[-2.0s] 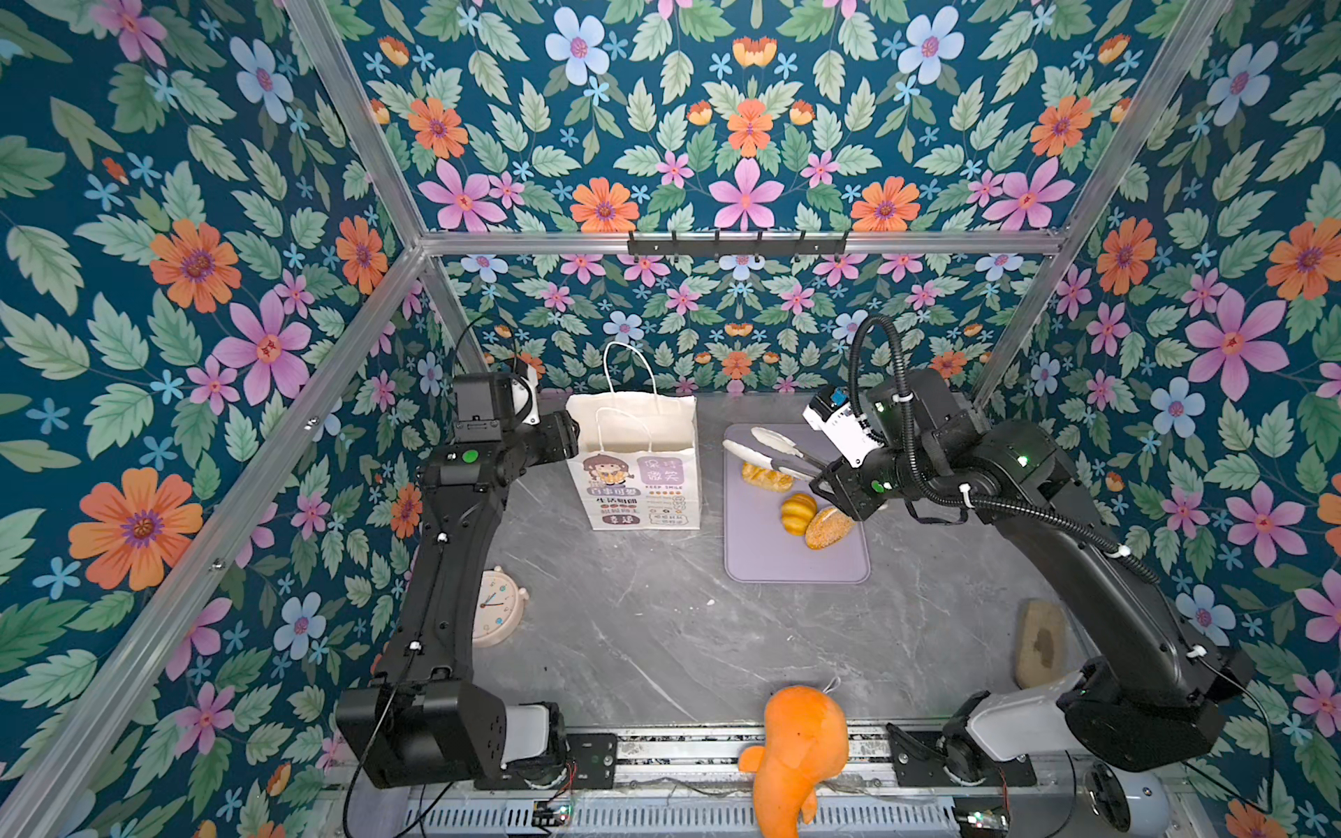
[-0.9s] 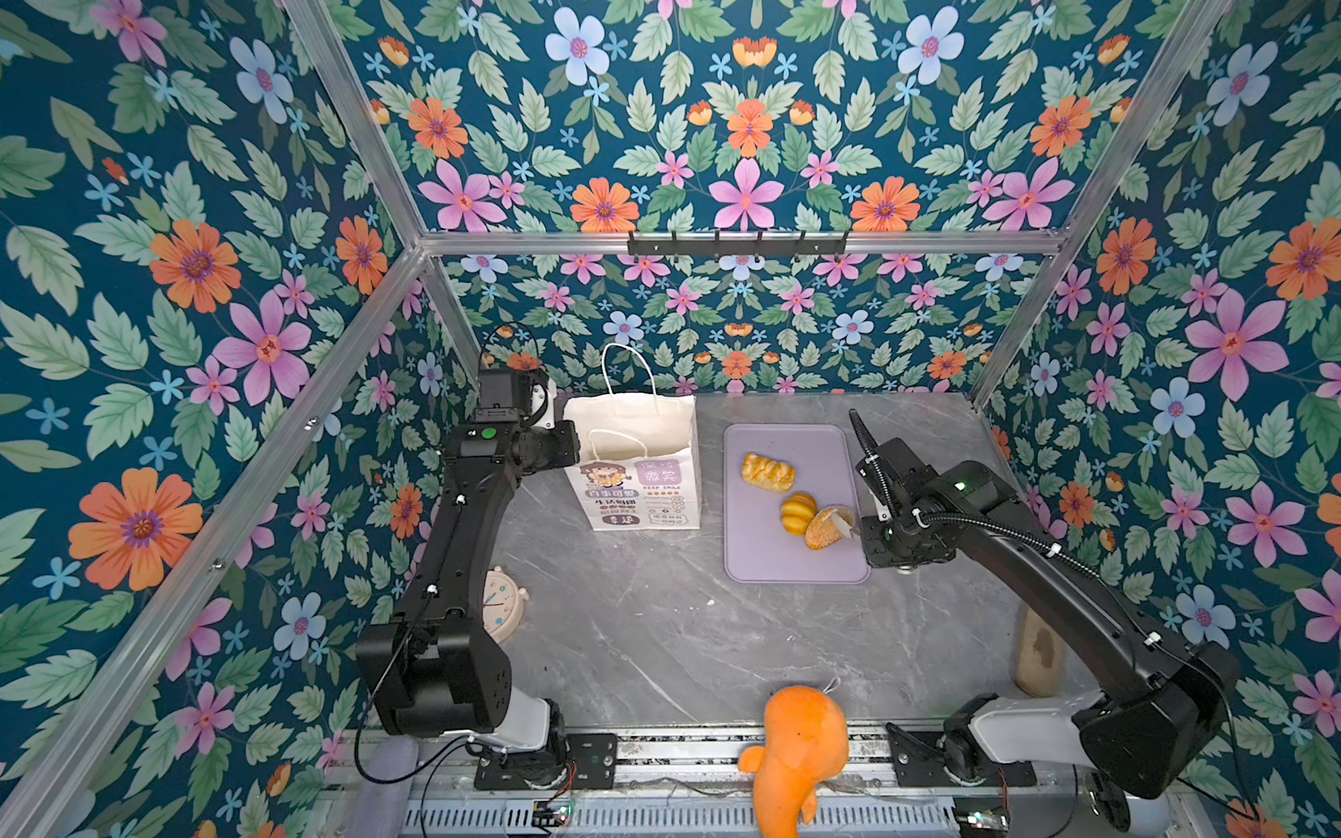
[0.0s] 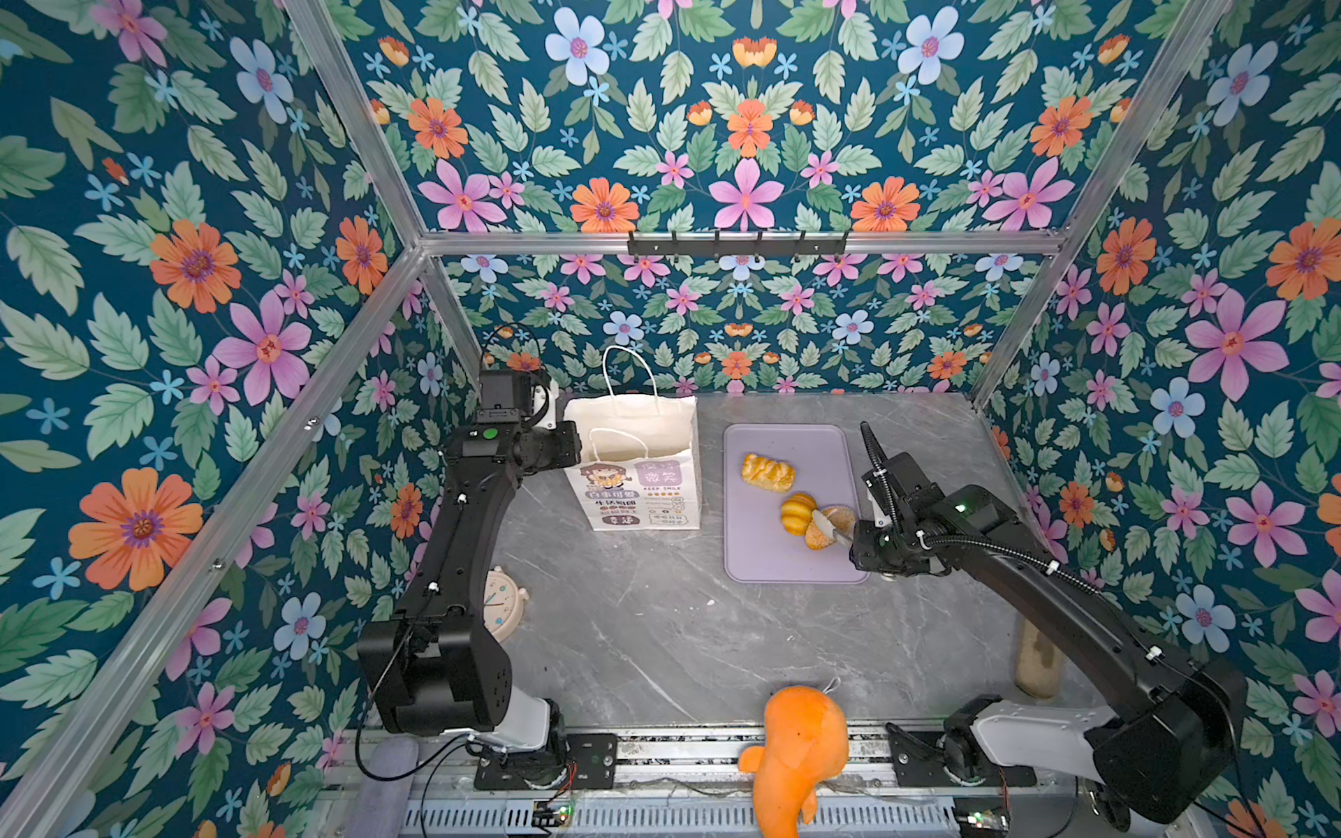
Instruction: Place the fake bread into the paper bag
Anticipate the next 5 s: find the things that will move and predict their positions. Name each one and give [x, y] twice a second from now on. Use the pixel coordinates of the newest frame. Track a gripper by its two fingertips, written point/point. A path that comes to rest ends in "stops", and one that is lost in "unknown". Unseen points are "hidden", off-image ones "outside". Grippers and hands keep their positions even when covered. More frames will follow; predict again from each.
oval tan bread loaf: [830, 526] [830, 526] [830, 524] [828, 519] [828, 516] [829, 515] [834, 515] [836, 511] [834, 503] [802, 423] [700, 383]
right gripper: [813, 513]/[836, 507] [813, 513]/[836, 507] [811, 505]/[836, 501] [811, 498]/[836, 494] [809, 504]/[836, 497] [810, 510]/[837, 501] [819, 513]/[843, 502] [817, 509]/[844, 499] [819, 499]/[842, 488] [788, 419]/[809, 406] [683, 385]/[702, 373]

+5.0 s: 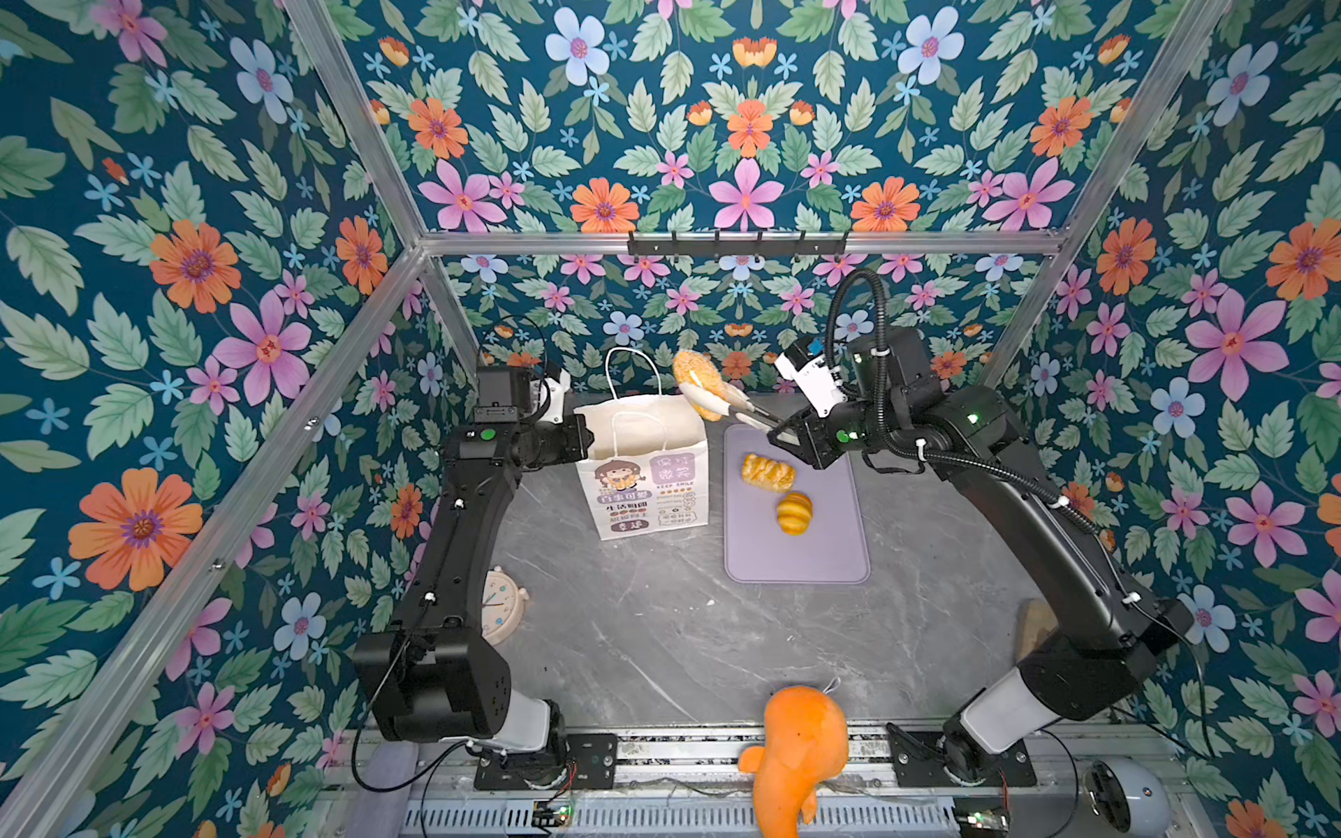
oval tan bread loaf: [700, 383] [645, 381] [641, 398] [647, 409] [650, 415] hidden hidden hidden hidden hidden hidden
right gripper: [683, 385]/[702, 373] [631, 388]/[643, 373] [624, 402]/[639, 390] [629, 413]/[643, 400] [633, 419]/[647, 406] [633, 429]/[649, 411] [633, 435]/[651, 411] [644, 412]/[668, 385] [687, 394]/[719, 372] [759, 429]/[791, 427] [791, 466]/[818, 471]

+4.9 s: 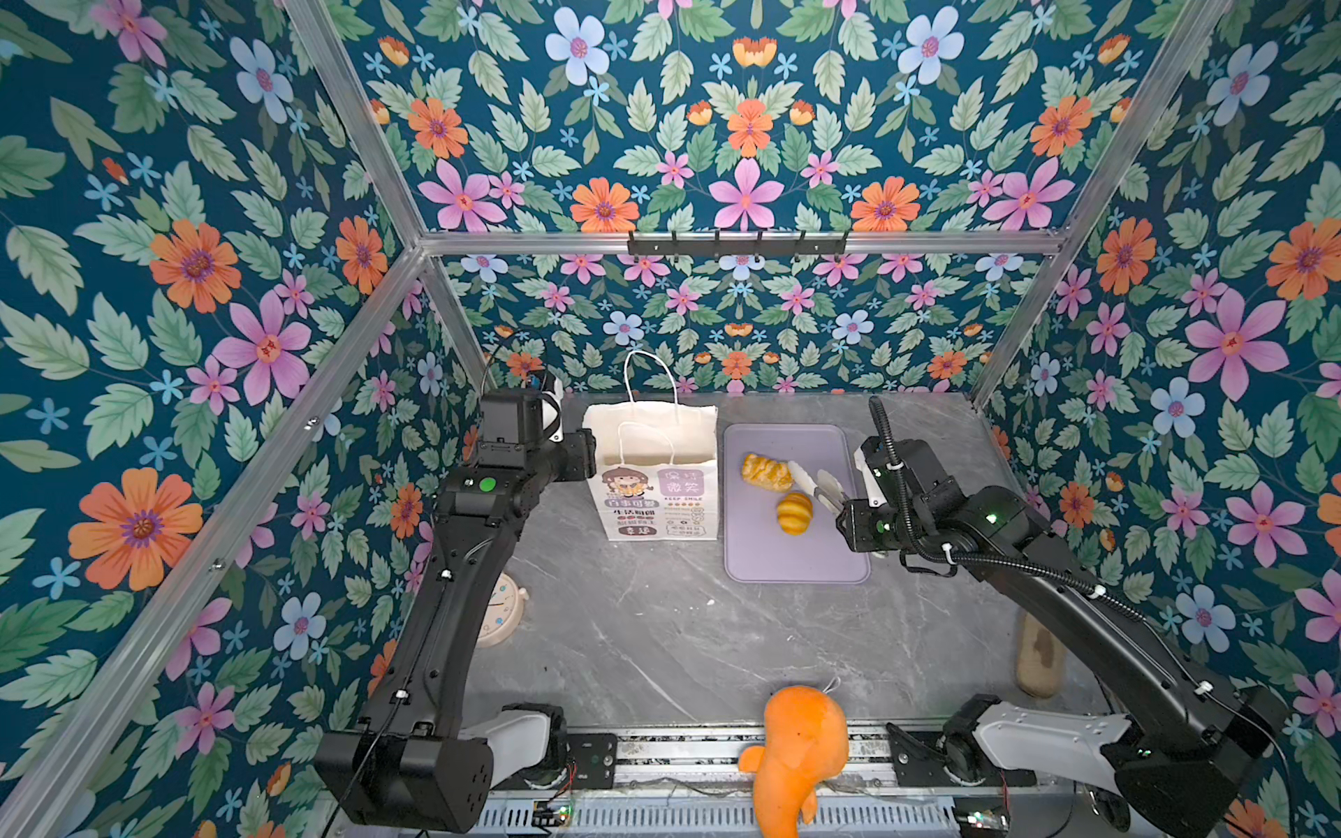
round striped bun: [794, 511] [794, 511] [794, 511] [794, 511] hidden hidden hidden [798, 480] [791, 437] [741, 402] [685, 371]
left gripper: [595, 455]/[589, 438] [585, 488]/[579, 471] stops
right gripper: [790, 463]/[817, 469] [794, 483]/[821, 485] [781, 496]/[810, 492] [774, 504]/[807, 498] [776, 508]/[808, 501] [779, 509]/[809, 503] [780, 507]/[809, 501] [784, 481]/[810, 475] [773, 427]/[802, 423] [720, 394]/[750, 389] [662, 364]/[691, 360]

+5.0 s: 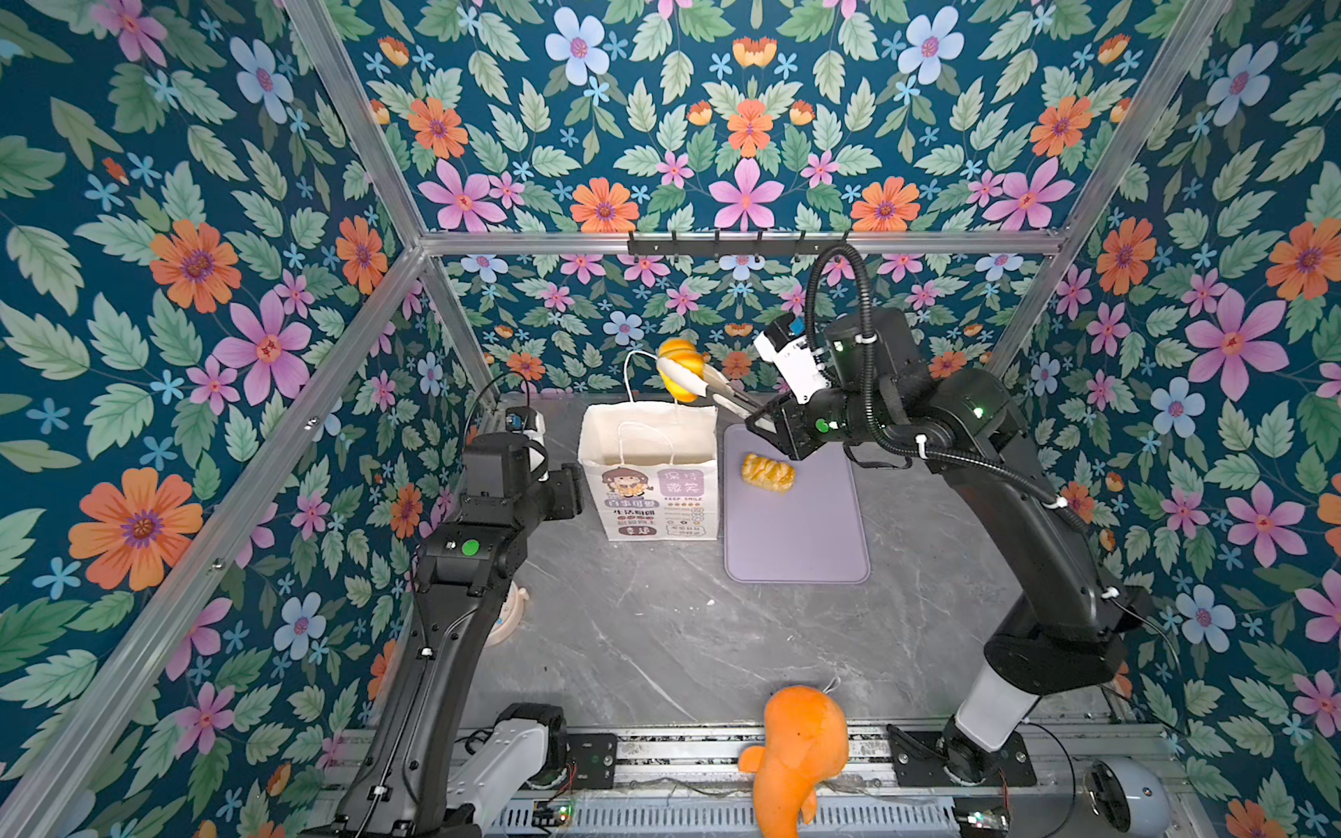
round striped bun: [681, 369] [657, 402] [664, 414] [664, 426] [666, 429] [657, 439] hidden hidden hidden hidden hidden
left gripper: [580, 492]/[574, 476] [580, 492]/[574, 475] [578, 490]/[572, 474] [578, 490]/[572, 473] [580, 492]/[574, 475] [582, 494]/[576, 478] [581, 496]/[574, 480] [581, 497]/[575, 480] [586, 494]/[579, 477] [594, 479]/[587, 455] [598, 474]/[591, 449]
right gripper: [658, 362]/[687, 358] [634, 400]/[659, 391] [641, 412]/[664, 402] [641, 426]/[664, 414] [643, 429]/[666, 419] [635, 443]/[658, 429] [627, 448]/[664, 428] [630, 421]/[662, 404] [666, 390]/[698, 376] [751, 394]/[787, 385] [779, 429]/[813, 425]

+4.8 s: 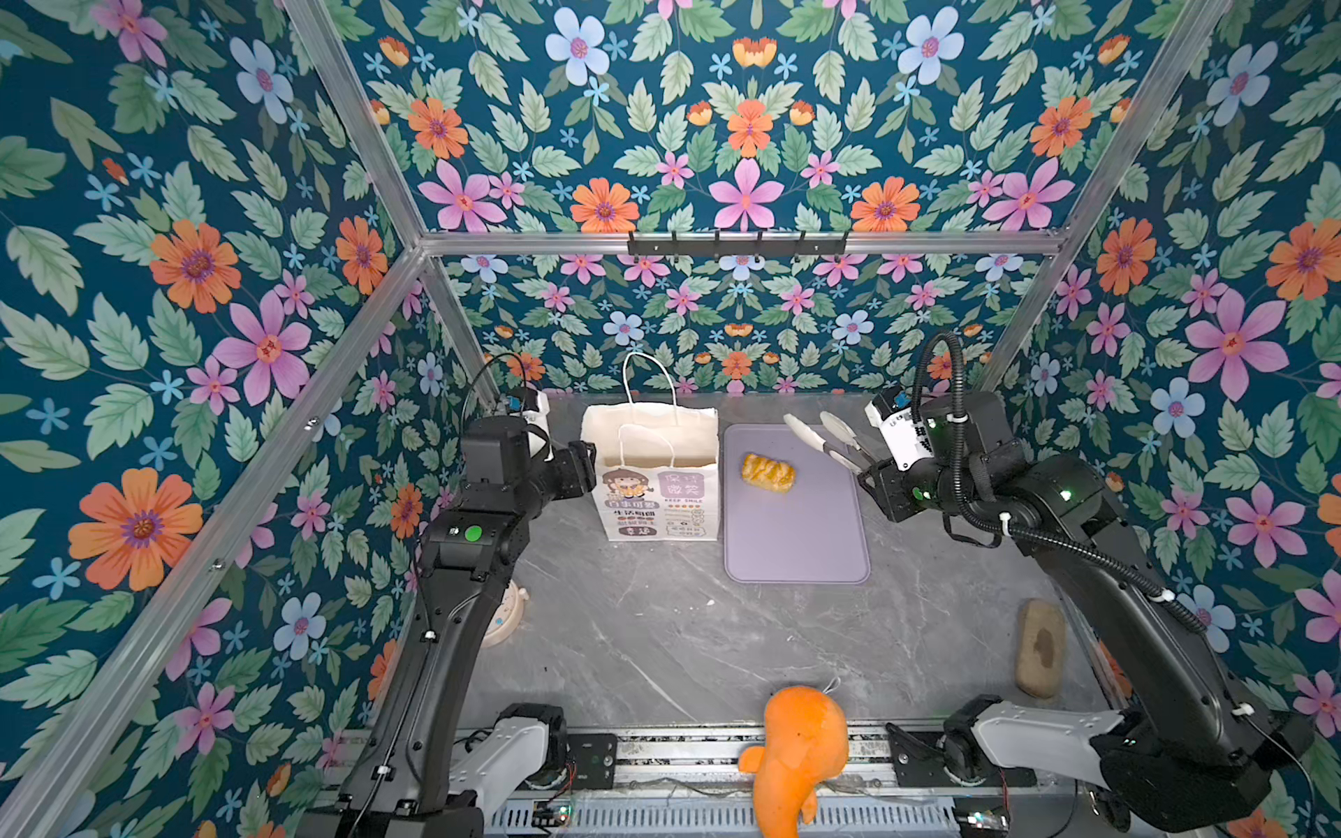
right gripper: [786, 417]/[821, 413] [765, 454]/[797, 449] [745, 473]/[779, 463] [747, 481]/[777, 463] [752, 473]/[777, 457] [751, 473]/[772, 454] [752, 465]/[777, 444] [752, 473]/[775, 455] [748, 480]/[771, 459] [750, 477]/[771, 460] [748, 454]/[767, 439]

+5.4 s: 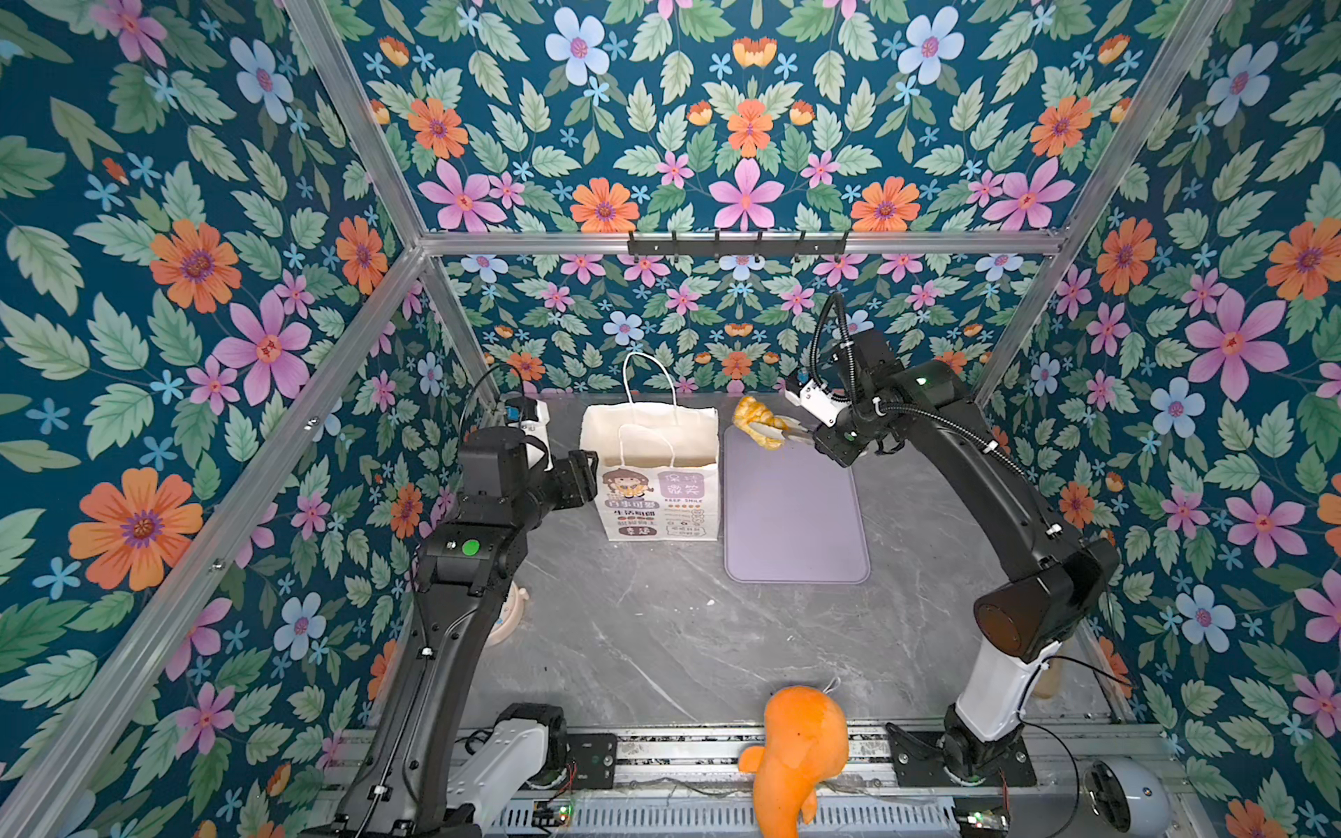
braided golden bread: [758, 421] [741, 378] [699, 389] [678, 411] [673, 428] [666, 442] [661, 447] hidden hidden hidden hidden
right gripper: [746, 425]/[763, 411] [728, 384]/[749, 370] [684, 397]/[707, 381] [665, 419]/[686, 402] [660, 435]/[681, 418] [653, 451]/[674, 431] [648, 458]/[669, 435] [639, 459]/[667, 424] [646, 420]/[681, 379] [659, 376]/[701, 332] [712, 355]/[756, 329]

